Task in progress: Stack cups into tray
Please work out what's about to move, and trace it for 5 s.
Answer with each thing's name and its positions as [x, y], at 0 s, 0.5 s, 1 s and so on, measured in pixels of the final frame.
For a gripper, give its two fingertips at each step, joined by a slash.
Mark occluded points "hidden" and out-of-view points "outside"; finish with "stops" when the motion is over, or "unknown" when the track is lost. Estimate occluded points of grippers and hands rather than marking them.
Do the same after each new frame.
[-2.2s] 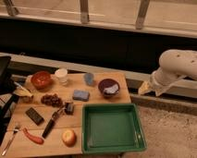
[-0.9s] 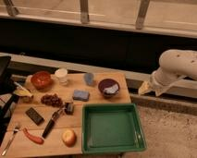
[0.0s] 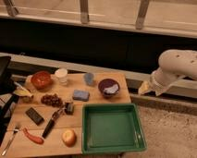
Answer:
robot's right gripper: [141, 93]/[159, 93] [131, 84]/[149, 82] [118, 80]/[135, 77] [118, 79]/[134, 76] [105, 74]/[119, 70] [98, 73]/[112, 69] [92, 72]/[104, 69] [92, 72]/[105, 69] [90, 72]/[102, 68] [90, 70]/[102, 67] [85, 70]/[97, 67]

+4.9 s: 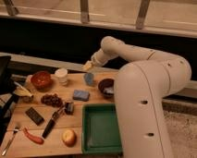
small blue cup: [89, 79] [89, 79] [89, 79] [89, 79] [89, 79] [89, 79] [89, 79] [88, 79] [80, 74] [71, 68] [62, 62]
robot's right gripper: [85, 70]/[97, 67] [85, 70]/[97, 68] [86, 72]/[97, 70] [86, 74]/[98, 72] [86, 75]/[98, 73] [89, 75]/[100, 73] [89, 77]/[101, 76] [92, 78]/[96, 78] [92, 76]/[93, 76] [81, 65]/[82, 65] [69, 60]/[70, 59]

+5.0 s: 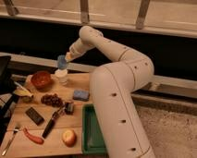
small blue cup: [62, 62] [65, 64] [63, 65] [61, 67] [60, 68] [60, 70] [63, 74] stops
robot's right gripper: [69, 60]/[70, 59] [72, 62]/[73, 61] [69, 62]/[70, 62] [66, 63]/[67, 63] [61, 67]/[69, 63] [59, 68]/[72, 62] [59, 68]/[72, 62] [61, 69]/[74, 63] [62, 71]/[75, 65] [64, 73]/[76, 68] [66, 72]/[70, 71]

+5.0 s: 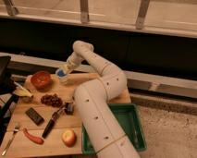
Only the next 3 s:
small blue cup: [62, 75] [62, 73] [63, 67] [74, 66] [87, 72] [95, 79] [95, 79]
white cup: [62, 76] [62, 74] [63, 69] [74, 68] [87, 74] [95, 80] [95, 81]
robot's right gripper: [66, 72]/[70, 71] [68, 71]/[69, 70] [69, 64]/[70, 64] [80, 63]/[81, 62] [94, 70]/[95, 69] [103, 77]/[104, 77] [102, 77]/[103, 77]

